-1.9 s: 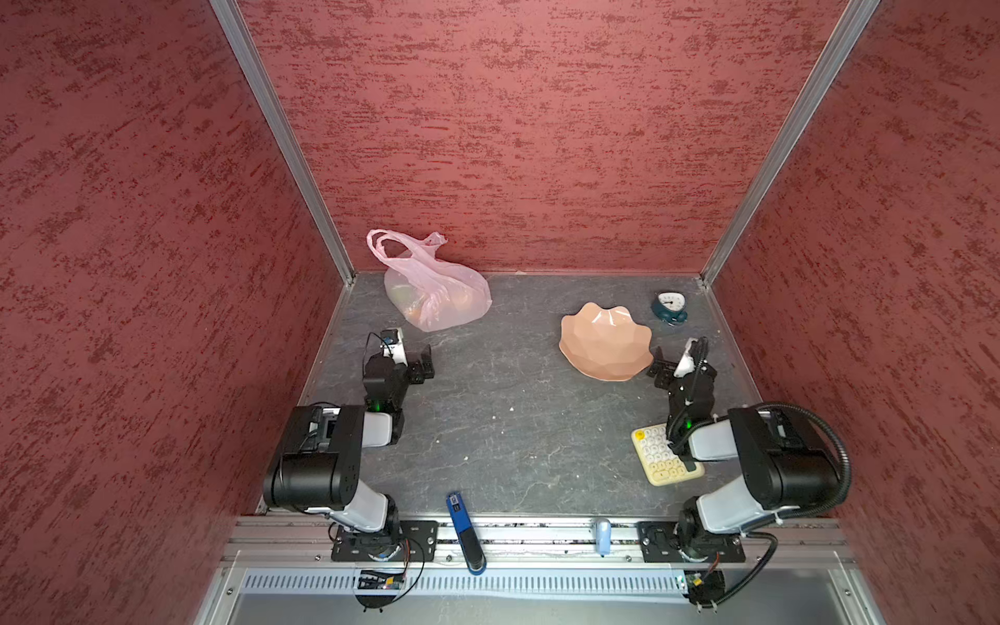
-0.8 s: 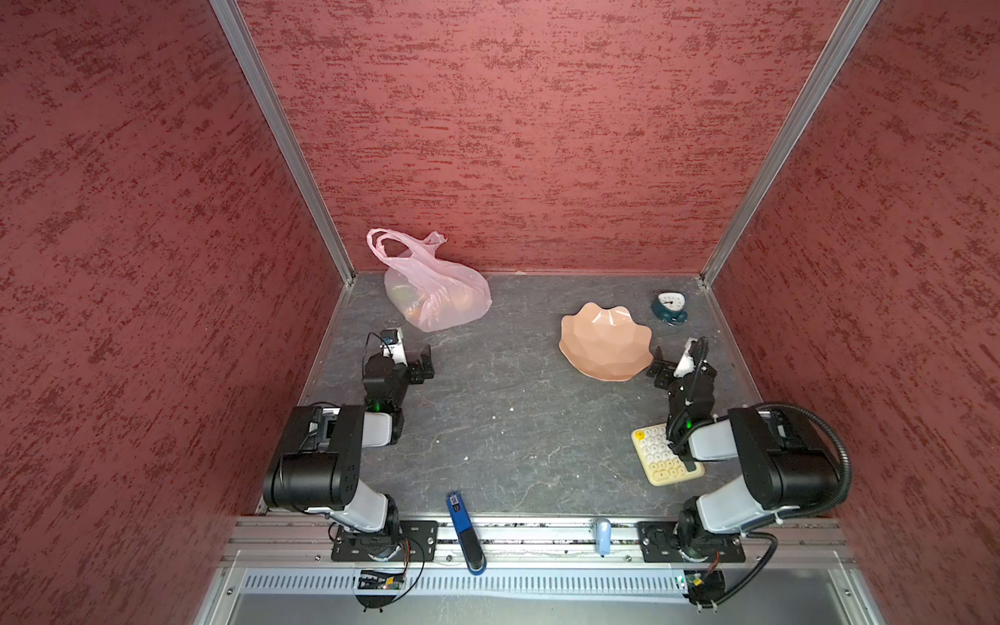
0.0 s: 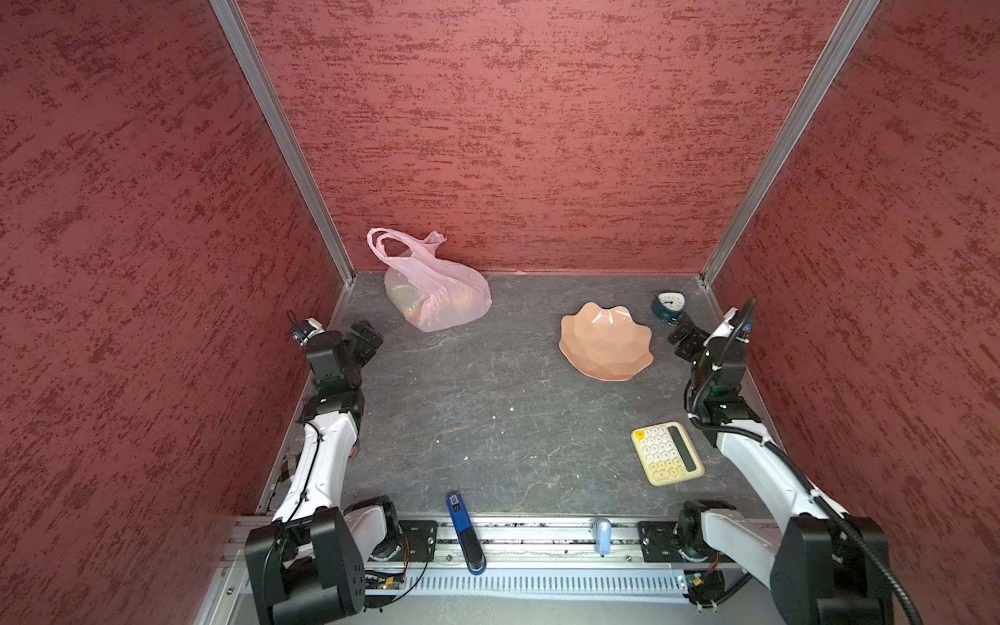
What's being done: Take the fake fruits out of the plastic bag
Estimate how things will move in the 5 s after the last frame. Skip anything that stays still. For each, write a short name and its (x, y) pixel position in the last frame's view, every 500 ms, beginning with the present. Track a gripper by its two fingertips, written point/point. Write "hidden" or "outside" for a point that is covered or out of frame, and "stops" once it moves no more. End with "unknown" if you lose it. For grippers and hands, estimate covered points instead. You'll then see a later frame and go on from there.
peach scalloped bowl: (606, 342) (606, 342) (606, 342) (606, 342) (605, 341) (592, 347) (564, 389) (557, 409) stops
robot's left gripper: (339, 349)/(365, 322) (391, 312)/(428, 296) (437, 326)/(476, 324) (439, 319)/(481, 323) (440, 321)/(482, 326) (437, 320)/(479, 325) (420, 319)/(463, 317) (411, 319)/(453, 313) (399, 321)/(440, 312) (372, 294)/(411, 277) (390, 278)/(427, 269)
robot's right gripper: (684, 317)/(720, 337) (661, 331)/(689, 346) (641, 349)/(661, 361) (634, 352)/(648, 362) (630, 359)/(637, 365) (626, 355)/(627, 356) (598, 395)/(599, 396) (593, 417)/(593, 417) (586, 413)/(599, 418) (597, 375)/(618, 381) (611, 358)/(635, 364)

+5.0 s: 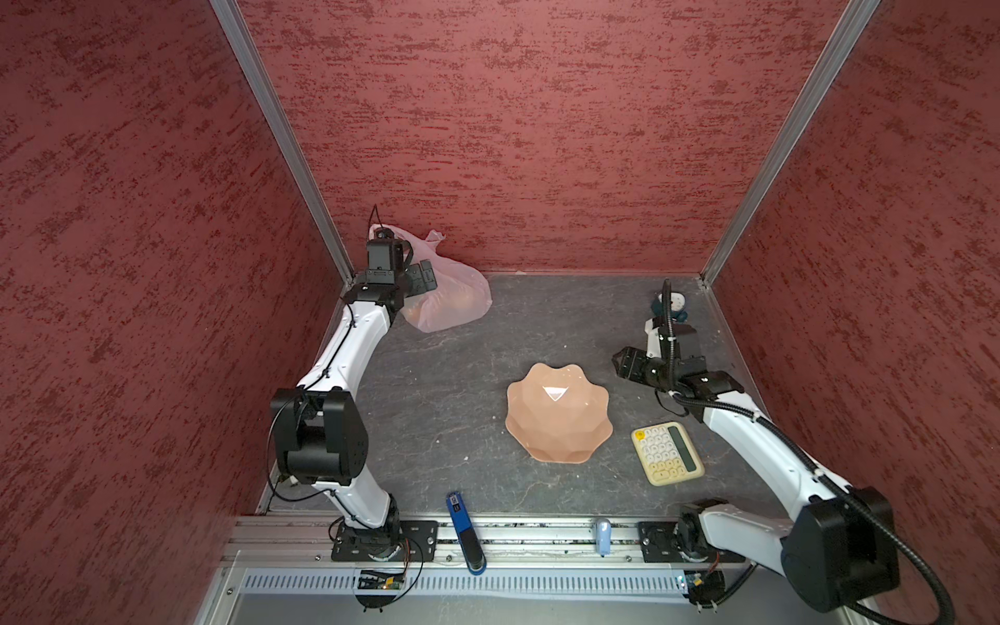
pink plastic bag: (434, 289) (434, 286) (438, 299) (451, 344) (450, 353) (447, 353) (447, 353) (445, 351) stops
robot's left gripper: (389, 279)/(426, 270) (408, 262)/(426, 258) (426, 270)/(426, 270) (428, 352)/(451, 345) (380, 363)/(415, 349) (341, 347)/(379, 329) (325, 370)/(362, 347) (334, 379)/(364, 355) (351, 367)/(379, 344) (380, 355)/(404, 335) (421, 334)/(441, 317)
robot's right gripper: (611, 360)/(635, 366) (605, 347)/(629, 353) (597, 332)/(617, 335) (556, 329)/(575, 327) (508, 339)/(528, 333) (454, 353)/(476, 336) (423, 373)/(439, 353) (429, 353)/(443, 338) (452, 352)/(453, 351) (478, 345)/(479, 344) (476, 349)/(477, 349)

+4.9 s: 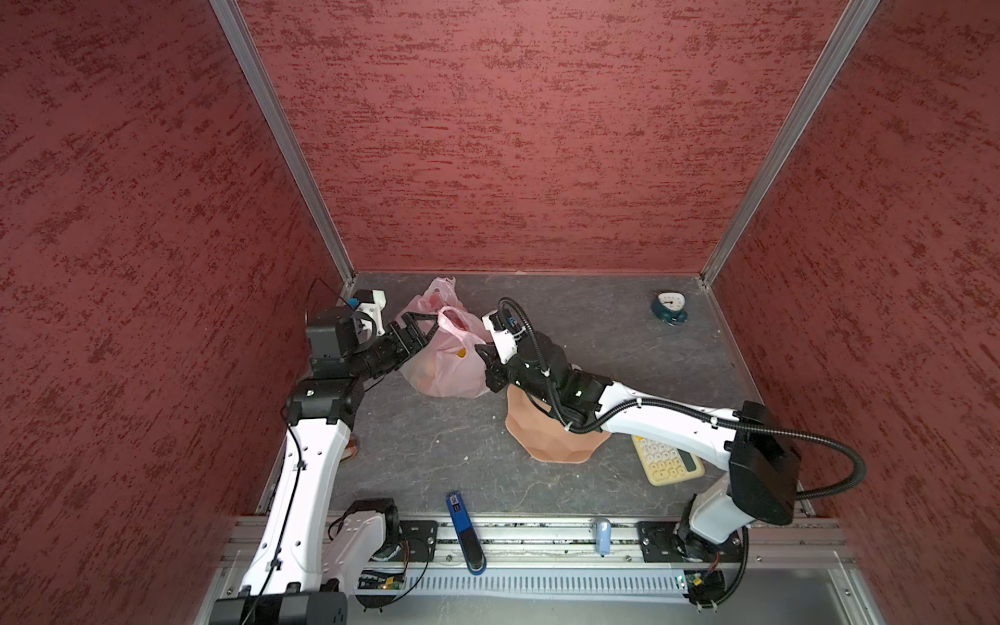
pink plastic bag: (447, 344) (450, 352) (453, 359) (458, 362) (467, 362) (472, 365) (470, 369) (470, 370) (469, 370) (464, 369) (456, 376)
yellow fake banana: hidden hidden (464, 369) (462, 369) (461, 369) (461, 369) (461, 370) (461, 370) (461, 372) (459, 378) (453, 388)
robot's left gripper: (418, 336)/(438, 319) (430, 322)/(433, 319) (407, 351)/(410, 349) (403, 366)/(408, 364) (423, 400)/(426, 399) (435, 410)/(437, 410) (432, 410)/(432, 410) (431, 411)/(431, 411) (434, 399)/(434, 399) (428, 388)/(429, 388) (416, 425)/(435, 418)
robot's right gripper: (476, 348)/(477, 348) (479, 348)/(480, 348) (501, 350)/(502, 349) (512, 337)/(515, 335) (520, 354)/(537, 345) (549, 352)/(565, 343) (465, 354)/(471, 349) (469, 371)/(472, 369) (462, 397)/(468, 391) (466, 420)/(472, 411) (457, 431)/(463, 421)

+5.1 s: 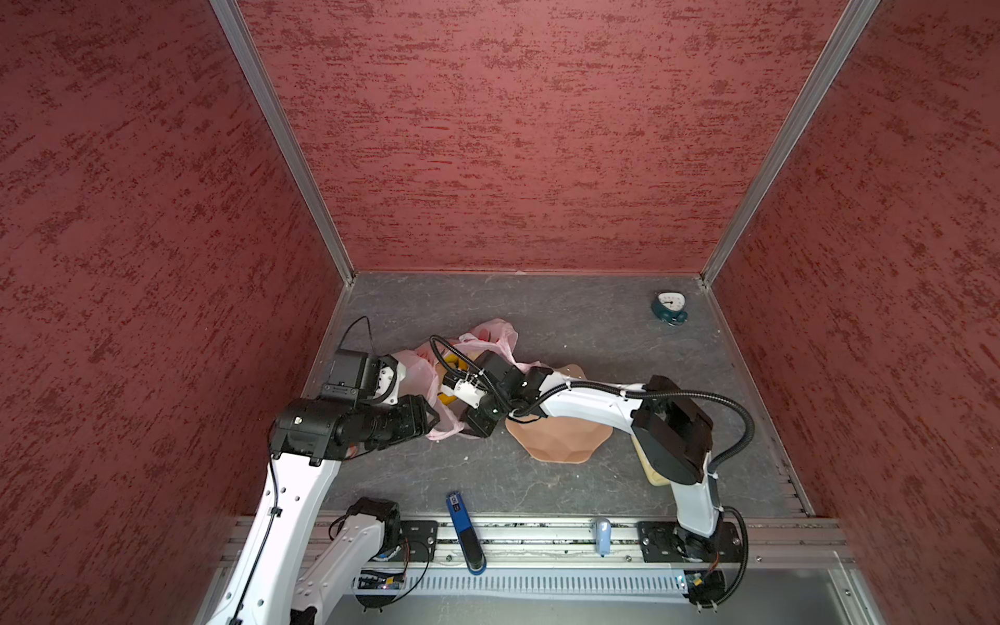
robot's left gripper: (412, 427)/(437, 418) (414, 434)/(445, 418) (420, 424)/(451, 406) (422, 427)/(445, 414) (423, 422)/(426, 420) (417, 447)/(418, 446) (422, 436)/(423, 435) (424, 438)/(424, 437) (428, 435)/(429, 434) (431, 432)/(432, 432) (429, 426)/(430, 425)
robot's right gripper: (457, 433)/(463, 423) (451, 434)/(458, 425) (438, 427)/(445, 419) (427, 425)/(434, 418) (429, 422)/(437, 415) (440, 414)/(452, 404) (440, 397)/(459, 384) (433, 379)/(457, 369) stops

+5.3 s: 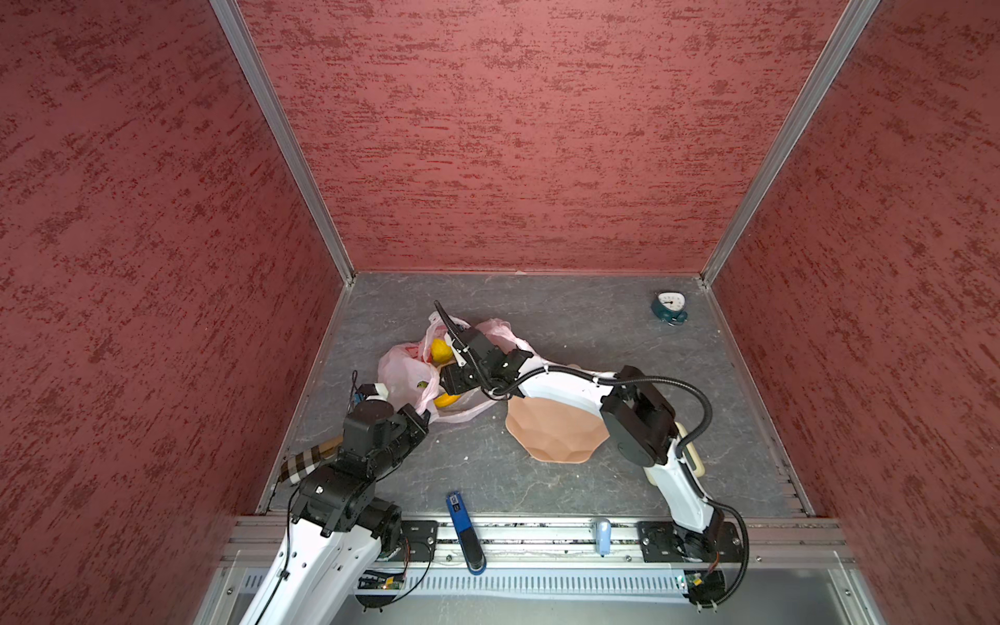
beige fake fruit: hidden (455, 367) (481, 359) (512, 352) (543, 346) (556, 377) (554, 395) (550, 400) stops
robot's right gripper: (440, 379)/(459, 372) (450, 379)/(467, 369) (460, 352)/(477, 338) (512, 299)/(532, 292) (537, 346)/(556, 341) (552, 387)/(571, 384) (544, 396)/(563, 394) (541, 403)/(560, 401) (540, 405)/(558, 403) (539, 406)/(562, 403) (547, 359)/(574, 353)

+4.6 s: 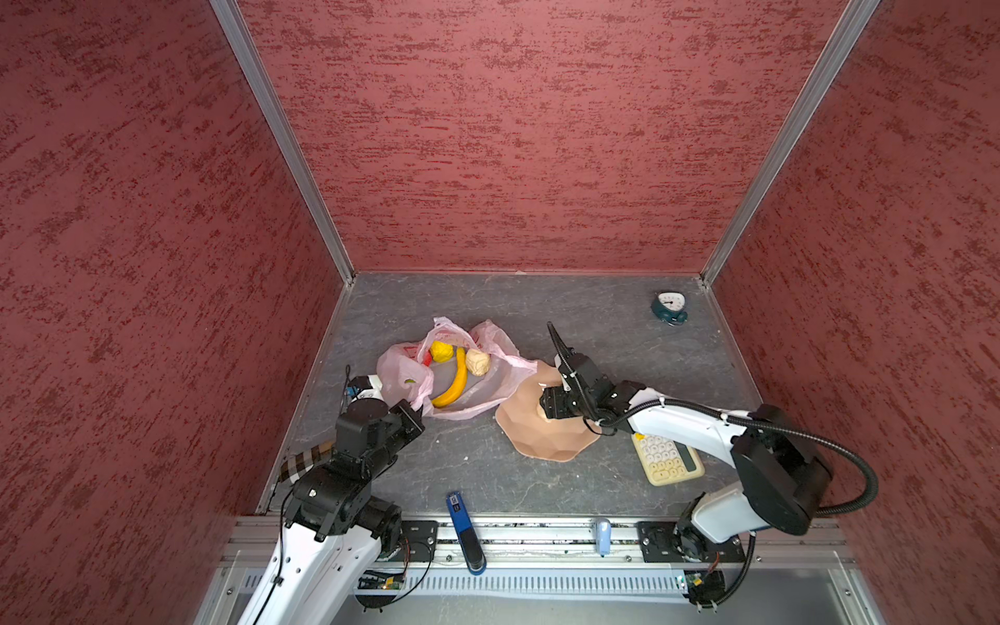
robot's left gripper: (420, 405)/(421, 404) (416, 408)/(418, 407) (418, 405)/(419, 404) (419, 404)/(420, 403) (417, 404)/(418, 403) (414, 405)/(415, 404) (411, 411)/(413, 410) (412, 414)/(413, 413) (412, 415)/(413, 414) (412, 426)/(413, 425) (424, 419)/(425, 418)
robot's right gripper: (540, 403)/(564, 400) (547, 337)/(572, 330) (486, 314)/(502, 300) (448, 375)/(455, 368) (448, 391)/(455, 385) (440, 402)/(447, 394) (442, 407)/(447, 401) (430, 392)/(435, 387) (432, 414)/(437, 409) (445, 377)/(455, 370) (452, 365)/(475, 348)

